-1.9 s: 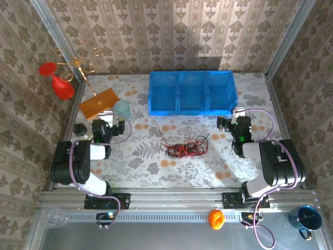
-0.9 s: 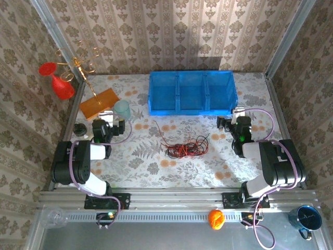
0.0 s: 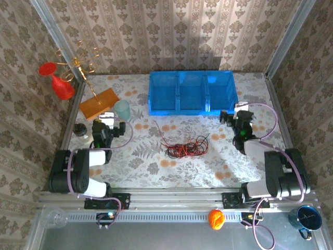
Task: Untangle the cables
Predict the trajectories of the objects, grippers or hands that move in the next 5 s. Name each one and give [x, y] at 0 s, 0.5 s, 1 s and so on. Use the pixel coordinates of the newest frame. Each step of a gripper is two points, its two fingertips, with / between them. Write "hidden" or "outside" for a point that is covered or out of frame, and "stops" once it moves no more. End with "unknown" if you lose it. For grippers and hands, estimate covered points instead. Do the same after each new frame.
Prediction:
thin orange-red cable: [188, 147] [188, 147] [188, 147] [188, 147] [188, 147] [188, 147] [188, 147] [185, 147] [182, 142] [180, 134] [178, 126]
red cable: [186, 149] [186, 149] [186, 149] [186, 149] [186, 149] [186, 149] [186, 149] [183, 149] [178, 145] [174, 137] [170, 130]
long red cable: [180, 145] [180, 145] [180, 145] [180, 145] [180, 145] [180, 145] [180, 145] [178, 146] [174, 143] [170, 138] [165, 132]
black cable: [187, 148] [187, 148] [187, 148] [187, 148] [187, 148] [187, 148] [187, 148] [183, 149] [179, 146] [175, 138] [170, 131]
robot's left gripper: [103, 118]/[121, 120] [93, 105]/[114, 102] [103, 119]/[118, 113] [143, 137]/[159, 136] [149, 140]/[165, 139] [158, 145]/[169, 144] [161, 145]/[169, 143] [162, 144]/[168, 143] [158, 142]/[161, 141] [154, 142]/[158, 141] [155, 141]/[161, 140]
robot's right gripper: [226, 111]/[245, 112] [241, 99]/[259, 107] [224, 120]/[237, 123] [200, 138]/[211, 136] [197, 145]/[205, 143] [195, 146]/[201, 145] [194, 145]/[198, 144] [193, 147]/[193, 147] [183, 138]/[184, 138] [182, 123]/[182, 123] [184, 118]/[184, 118]

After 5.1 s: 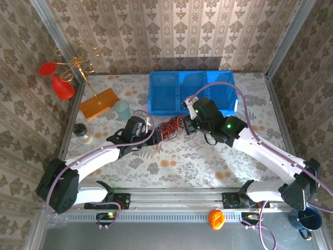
thin orange-red cable: [178, 124] [186, 115] [207, 94] [218, 80] [222, 78] [223, 78] [220, 84] [217, 90] stops
red cable: [169, 128] [171, 129] [172, 128] [173, 131] [174, 138] stops
long red cable: [164, 131] [165, 131] [168, 132] [170, 135] [171, 142] [171, 142] [171, 142] [171, 142] [170, 142] [169, 143] [171, 145]
black cable: [170, 130] [173, 128] [175, 128] [177, 131] [177, 138] stops
robot's left gripper: [155, 137]/[161, 136] [154, 127]/[162, 126] [158, 132]/[165, 131] [161, 138]/[168, 138] [161, 147]/[167, 148] [154, 145]/[165, 147] [148, 142]/[161, 145] [148, 144]/[161, 146] [148, 140]/[161, 141] [155, 137]/[164, 138] [162, 146]/[168, 146]
robot's right gripper: [185, 118]/[186, 118] [194, 102]/[195, 102] [218, 78]/[218, 78] [238, 56]/[238, 56] [235, 53]/[236, 53] [233, 58]/[233, 58] [225, 77]/[226, 77] [220, 86]/[227, 86] [220, 81]/[229, 82] [196, 139]/[200, 139] [183, 141]/[188, 141]

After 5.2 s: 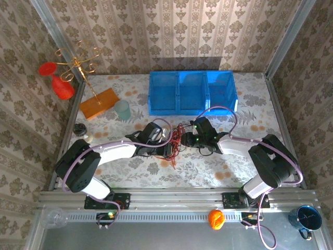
red cable: [176, 141] [175, 141] [175, 141] [175, 140] [176, 136] [178, 135] [179, 135] [181, 135] [189, 132] [177, 141] [175, 145]
long red cable: [172, 146] [171, 146] [171, 146] [172, 146] [171, 143] [172, 143] [173, 143] [176, 143] [187, 139] [179, 144] [176, 148]
black cable: [177, 140] [176, 141] [176, 141] [176, 141] [177, 137] [179, 136] [179, 136] [181, 136] [188, 133] [176, 141] [171, 147]
robot's left gripper: [164, 150]/[170, 150] [156, 140]/[164, 140] [154, 145]/[163, 145] [157, 146]/[164, 146] [153, 142]/[162, 142] [151, 143]/[161, 143] [154, 141]/[163, 141] [154, 139]/[164, 140] [154, 140]/[165, 141] [148, 138]/[159, 139] [134, 136]/[145, 134]
robot's right gripper: [182, 139]/[187, 140] [186, 140]/[190, 141] [185, 147]/[188, 148] [185, 145]/[185, 145] [188, 135]/[188, 135] [191, 131]/[191, 131] [192, 127]/[193, 127] [194, 122]/[194, 122] [197, 117]/[197, 117] [180, 124]/[180, 124] [169, 135]/[176, 132]

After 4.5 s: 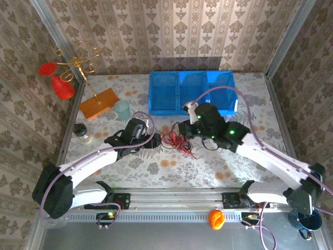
red cable: [177, 141] [175, 145] [173, 150] [171, 147] [170, 140] [177, 133] [174, 142] [171, 144] [170, 145] [169, 146] [169, 142]
long red cable: [179, 144] [176, 148] [172, 152] [171, 149] [170, 142] [175, 136] [173, 143] [171, 145] [171, 146] [171, 147] [171, 142]
black cable: [176, 141] [171, 147] [166, 153] [165, 152] [165, 145] [168, 142] [166, 147] [164, 150] [164, 151] [164, 153] [164, 150]
robot's left gripper: [148, 138]/[159, 138] [134, 136]/[145, 134] [149, 146]/[159, 146] [156, 150]/[156, 150] [155, 148]/[156, 148] [149, 144]/[149, 144] [148, 145]/[149, 145] [144, 141]/[154, 142] [152, 140]/[161, 141] [155, 146]/[159, 146] [155, 145]/[155, 145]
robot's right gripper: [180, 125]/[180, 125] [170, 134]/[176, 132] [177, 145]/[182, 144] [181, 137]/[181, 137] [195, 120]/[195, 120] [212, 115]/[214, 114] [195, 130]/[201, 130] [176, 140]/[181, 139] [172, 131]/[177, 130] [173, 137]/[178, 137] [177, 138]/[177, 138]

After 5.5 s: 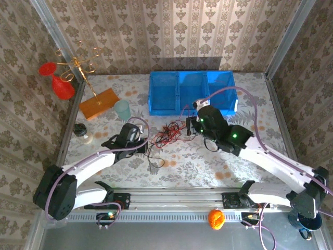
red cable: [170, 134] [180, 135] [187, 133] [194, 147] [195, 148] [195, 149] [187, 139] [186, 128] [187, 111] [186, 91] [180, 74]
long red cable: [173, 130] [187, 120] [193, 114] [197, 144] [203, 156] [203, 157] [196, 152] [191, 147] [192, 147] [194, 149] [194, 150]
black cable: [164, 143] [168, 144] [176, 142] [181, 153] [180, 154] [180, 155] [174, 151] [172, 149] [174, 150] [177, 152] [179, 153]
robot's left gripper: [146, 144]/[147, 144] [145, 146]/[146, 146] [142, 141]/[153, 141] [151, 139]/[163, 140] [169, 142]/[177, 143] [171, 148]/[177, 150] [170, 148]/[176, 150] [163, 146]/[167, 147] [154, 144]/[155, 144] [151, 127]/[161, 129] [146, 134]/[156, 136]
robot's right gripper: [189, 118]/[189, 118] [204, 94]/[205, 94] [203, 78]/[204, 78] [217, 119]/[220, 119] [209, 132]/[216, 132] [191, 145]/[196, 144] [192, 139]/[192, 139] [189, 112]/[190, 112] [197, 108]/[197, 108] [198, 69]/[199, 69] [184, 45]/[184, 45]

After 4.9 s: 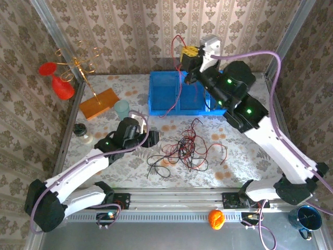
red cable: [180, 77] [182, 64] [186, 67] [186, 71] [184, 74] [195, 79] [189, 89] [187, 93] stops
robot's left gripper: [147, 133]/[158, 134] [141, 138]/[151, 138] [140, 139]/[151, 139] [141, 139]/[151, 140] [140, 139]/[151, 140] [141, 140]/[151, 140] [143, 139]/[153, 139] [144, 139]/[154, 139] [146, 140]/[156, 140] [169, 142]/[177, 144] [178, 144]/[182, 145]
robot's right gripper: [186, 48]/[186, 47] [188, 35]/[189, 35] [192, 41]/[192, 41] [190, 35]/[191, 35] [192, 46]/[193, 46] [208, 51]/[208, 51] [194, 75]/[195, 75] [193, 87]/[198, 86] [196, 75]/[204, 74] [199, 139]/[205, 139] [192, 144]/[192, 144]

